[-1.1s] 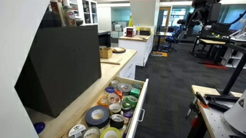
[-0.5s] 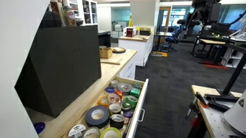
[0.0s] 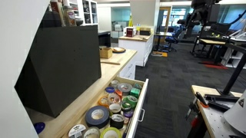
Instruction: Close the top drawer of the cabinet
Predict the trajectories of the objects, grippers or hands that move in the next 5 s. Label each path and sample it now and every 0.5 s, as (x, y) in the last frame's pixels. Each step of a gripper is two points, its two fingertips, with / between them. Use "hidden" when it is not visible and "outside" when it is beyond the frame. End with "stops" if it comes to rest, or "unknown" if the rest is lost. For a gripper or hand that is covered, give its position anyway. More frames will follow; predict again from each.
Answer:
black two-finger gripper: (184, 37)/(188, 38) (178, 47)/(190, 52) (165, 64)/(180, 70) (161, 71)/(178, 79) (158, 81)/(175, 89) (155, 90)/(173, 99) (147, 102)/(167, 112) (141, 108)/(160, 116) (138, 110)/(158, 118) (136, 112)/(155, 120) (134, 114)/(153, 121)

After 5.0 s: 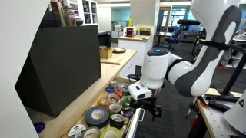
white drawer with tape rolls: (112, 113) (112, 113) (112, 113) (112, 113) (112, 113) (112, 113) (110, 112) (105, 111) (97, 109) (89, 107) (84, 106)
black two-finger gripper: (134, 114)/(153, 121) (128, 116)/(146, 123) (126, 120)/(143, 127) (127, 121)/(143, 127) (130, 122)/(140, 126) (133, 123)/(137, 125) (131, 122)/(135, 124) (124, 120)/(128, 122) (115, 118)/(119, 119) (106, 115)/(109, 117) (99, 113)/(103, 115)

